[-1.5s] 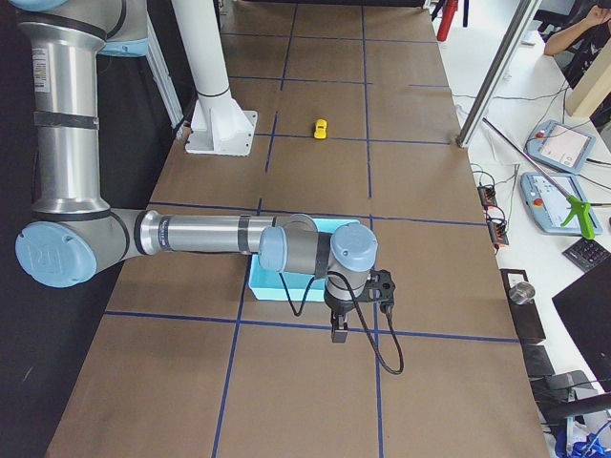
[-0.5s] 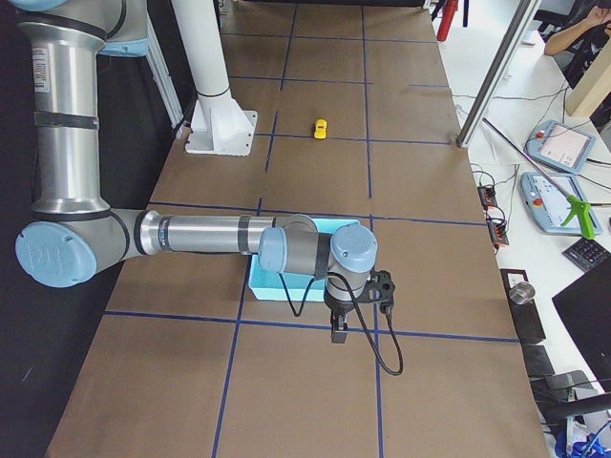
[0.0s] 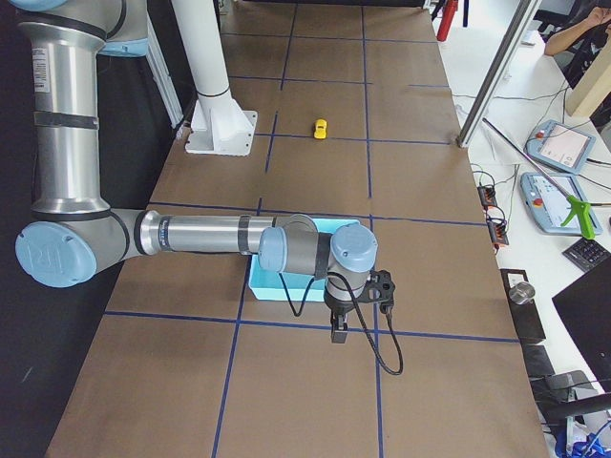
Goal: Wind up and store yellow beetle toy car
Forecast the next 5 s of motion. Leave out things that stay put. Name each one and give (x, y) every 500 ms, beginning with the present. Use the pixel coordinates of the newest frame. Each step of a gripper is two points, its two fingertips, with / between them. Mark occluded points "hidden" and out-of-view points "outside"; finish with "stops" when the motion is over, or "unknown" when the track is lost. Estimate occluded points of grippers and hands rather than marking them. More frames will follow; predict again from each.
robot's left gripper: outside outside/(335, 7) (348, 8)/(338, 17) (351, 34)/(336, 42) (333, 68)/(314, 70) (333, 90)/(313, 89) (331, 106)/(310, 106) (332, 119)/(312, 119) (330, 125)/(310, 124) (330, 130)/(310, 128) (330, 132)/(312, 130)

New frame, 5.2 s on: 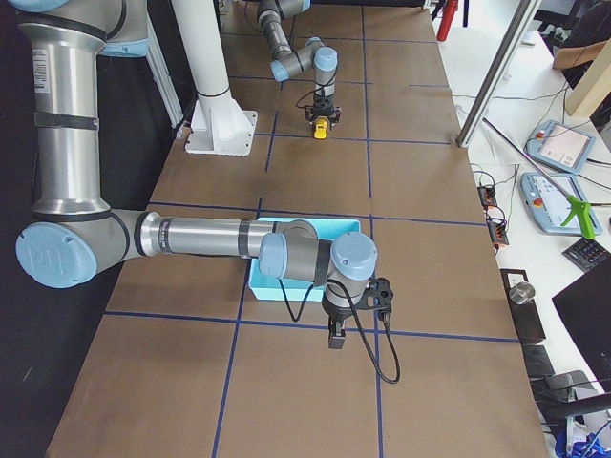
yellow beetle toy car: (321, 129) (321, 128) (321, 126) (322, 125) (324, 126) (327, 127) (329, 118) (331, 104) (319, 148) (307, 193) (301, 211)
robot's left gripper: (329, 132)/(312, 131) (324, 133)/(313, 132) (323, 129)/(314, 128) (325, 129)/(315, 128) (327, 132)/(318, 131) (330, 131)/(321, 130) (333, 123)/(324, 123) (336, 106)/(325, 105) (343, 90)/(325, 89) (347, 81)/(329, 81) (353, 59)/(338, 60)

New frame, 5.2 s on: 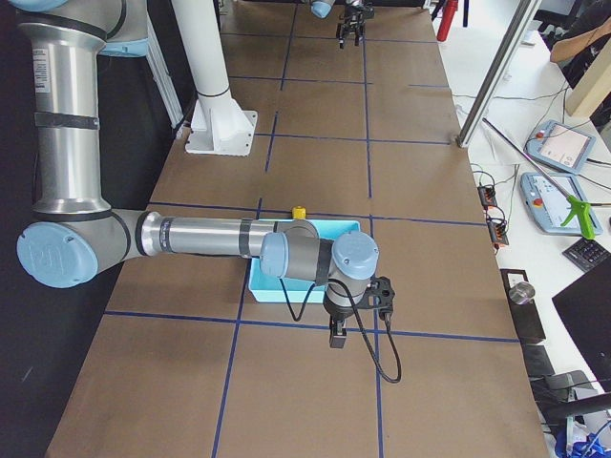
robot's left gripper: (354, 49)/(341, 51) (356, 19)/(348, 25) (350, 1)/(346, 10) outside/(338, 4) outside/(333, 0) stops
robot's right gripper: (334, 305)/(334, 340) (336, 303)/(336, 337) (337, 296)/(340, 331) (334, 280)/(341, 312) (328, 259)/(339, 288) (306, 213)/(325, 232) (285, 198)/(309, 205) (279, 202)/(304, 201) (283, 212)/(307, 209) stops

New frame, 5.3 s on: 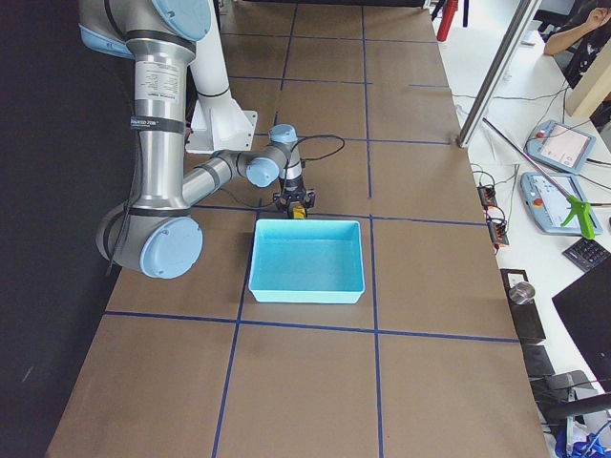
yellow beetle toy car: (299, 216) (305, 210) (310, 213) (312, 229) (314, 245) (313, 255) (310, 262) (307, 266) (306, 267) (306, 267) hidden
robot's right gripper: (291, 218)/(306, 216) (298, 216)/(310, 215) (305, 199)/(317, 198) (308, 203)/(321, 203) (308, 238)/(322, 238) (311, 258)/(325, 259) (304, 260)/(318, 261) (301, 262)/(314, 263) (299, 262)/(315, 263) (295, 248)/(323, 250) (303, 238)/(331, 245)

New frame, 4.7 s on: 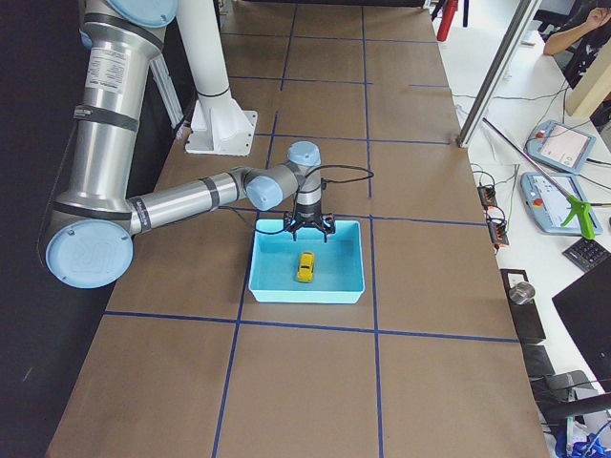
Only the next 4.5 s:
robot's right gripper: (296, 241)/(324, 243) (307, 241)/(335, 253) (311, 281)/(328, 310) (317, 305)/(320, 341) (322, 306)/(322, 342) (322, 303)/(321, 339) (320, 304)/(318, 340) (314, 303)/(308, 338) stops

